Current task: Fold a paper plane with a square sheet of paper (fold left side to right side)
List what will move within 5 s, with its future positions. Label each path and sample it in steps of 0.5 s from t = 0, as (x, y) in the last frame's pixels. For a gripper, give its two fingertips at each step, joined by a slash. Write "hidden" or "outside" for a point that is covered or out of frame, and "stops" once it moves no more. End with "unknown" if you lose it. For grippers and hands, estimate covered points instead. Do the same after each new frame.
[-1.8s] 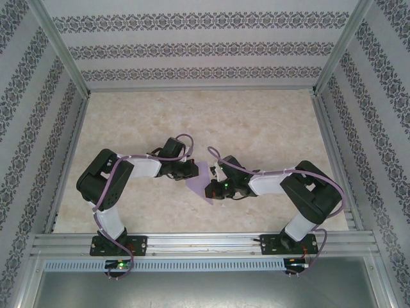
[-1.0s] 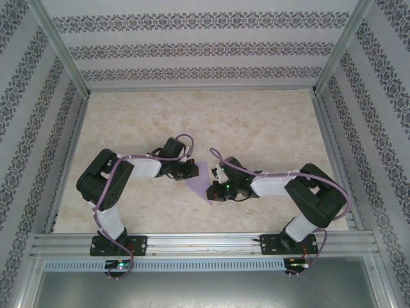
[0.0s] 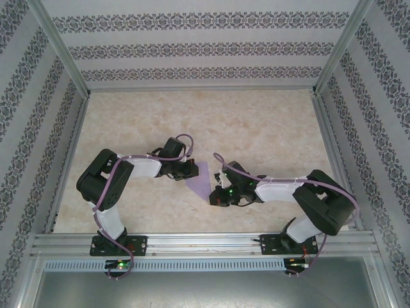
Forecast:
purple folded paper: (199, 179) (199, 179) (199, 179) (199, 179) (199, 179) (198, 179) (198, 178) (198, 178) (198, 178) (199, 171) (200, 162)
robot's left gripper: (197, 174)/(198, 174) (198, 174)/(198, 174) (197, 174)/(198, 174) (198, 174)/(198, 174) (198, 174)/(198, 174) (196, 169)/(200, 168) (176, 152)/(186, 151) (165, 157)/(176, 156) (163, 157)/(176, 155) (167, 148)/(179, 149) (189, 140)/(192, 145)
robot's right gripper: (209, 204)/(209, 204) (201, 189)/(201, 189) (199, 188)/(199, 188) (202, 191)/(202, 191) (206, 201)/(206, 201) (208, 190)/(212, 190) (207, 181)/(216, 181) (201, 181)/(208, 180) (202, 178)/(202, 178) (213, 161)/(213, 161) (223, 145)/(223, 145)

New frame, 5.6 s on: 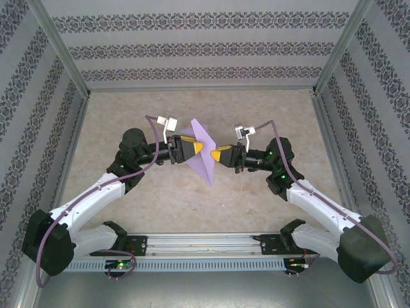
purple folded paper: (201, 151) (202, 150) (204, 148) (203, 146) (205, 147) (206, 147) (206, 146) (207, 147) (210, 152) (209, 159) (208, 165)
robot's left gripper: (200, 142)/(202, 146) (201, 143)/(203, 145) (201, 142)/(201, 142) (200, 140)/(200, 140) (202, 141)/(202, 141) (202, 141)/(202, 141) (203, 140)/(203, 141) (196, 139)/(199, 141) (165, 140)/(173, 143) (134, 145)/(148, 146) (132, 148)/(146, 148)
robot's right gripper: (211, 154)/(211, 153) (211, 154)/(211, 154) (211, 154)/(211, 153) (227, 154)/(230, 148) (214, 167)/(218, 164) (211, 161)/(213, 159) (211, 156)/(212, 155) (214, 157)/(214, 157) (217, 161)/(217, 161) (215, 161)/(215, 161) (212, 171)/(213, 170)

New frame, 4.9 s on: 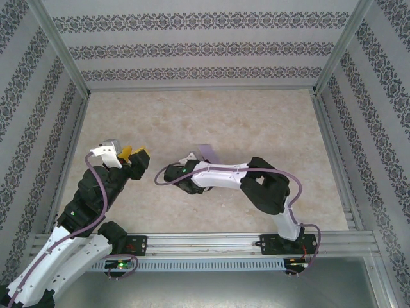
purple folded paper: (208, 164) (209, 168) (209, 169) (209, 169) (209, 169) (209, 169) (209, 169) (203, 167) (207, 168) (209, 171) (209, 173)
robot's left gripper: (132, 148)/(146, 148) (135, 148)/(149, 148) (145, 150)/(161, 150) (171, 161)/(185, 157) (189, 168)/(200, 164) (197, 166)/(204, 163) (202, 163)/(202, 162) (196, 161)/(196, 161) (200, 162)/(200, 162) (201, 164)/(201, 164) (201, 166)/(201, 166)
robot's right gripper: (213, 169)/(213, 169) (206, 179)/(211, 174) (206, 178)/(222, 170) (231, 163)/(253, 165) (246, 163)/(263, 169) (246, 165)/(263, 172) (245, 166)/(262, 172) (227, 168)/(239, 170) (213, 173)/(219, 171) (211, 168)/(214, 166) (213, 161)/(215, 160)

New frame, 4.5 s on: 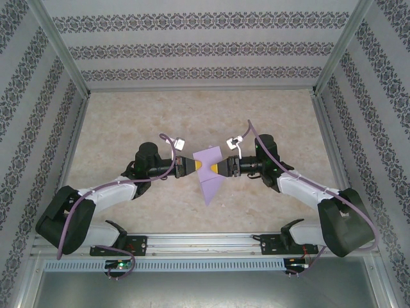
purple folded paper: (209, 171) (209, 173) (210, 179) (210, 182) (210, 183) stops
robot's left gripper: (201, 164)/(201, 164) (201, 166)/(201, 166) (195, 170)/(200, 170) (188, 175)/(196, 177) (206, 192)/(215, 199) (211, 196)/(220, 204) (208, 196)/(215, 201) (209, 197)/(211, 199) (210, 200)/(211, 200) (211, 200)/(211, 200) (211, 197)/(211, 197)
robot's right gripper: (211, 168)/(214, 166) (213, 161)/(215, 160) (215, 165)/(215, 165) (217, 170)/(217, 170) (218, 173)/(219, 173) (218, 172)/(218, 172) (217, 171)/(218, 172) (218, 172)/(218, 173) (228, 165)/(235, 169) (242, 170)/(251, 174) (237, 175)/(246, 179)

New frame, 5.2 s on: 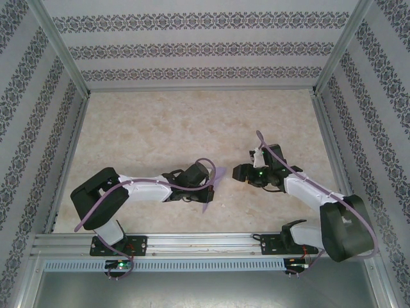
robot's left gripper: (212, 196)/(212, 196) (210, 194)/(210, 194) (210, 191)/(210, 191) (211, 190)/(211, 190) (211, 190)/(211, 190) (212, 190)/(212, 190) (211, 190)/(211, 190) (211, 190)/(212, 190) (207, 187)/(211, 185) stops
robot's right gripper: (232, 175)/(241, 179) (224, 177)/(232, 180) (218, 177)/(225, 180) (215, 178)/(222, 180) (212, 178)/(219, 181) (211, 177)/(217, 180) stops

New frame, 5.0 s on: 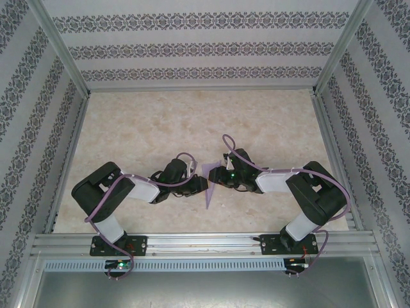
robot's left gripper: (207, 187)/(209, 186) (206, 186)/(207, 185) (206, 186)/(206, 186) (206, 186)/(206, 186) (206, 186)/(206, 186) (206, 186)/(206, 186) (205, 186)/(205, 186) (205, 186)/(205, 186) (202, 185)/(203, 185) (198, 178)/(199, 178) (209, 188)/(209, 187)

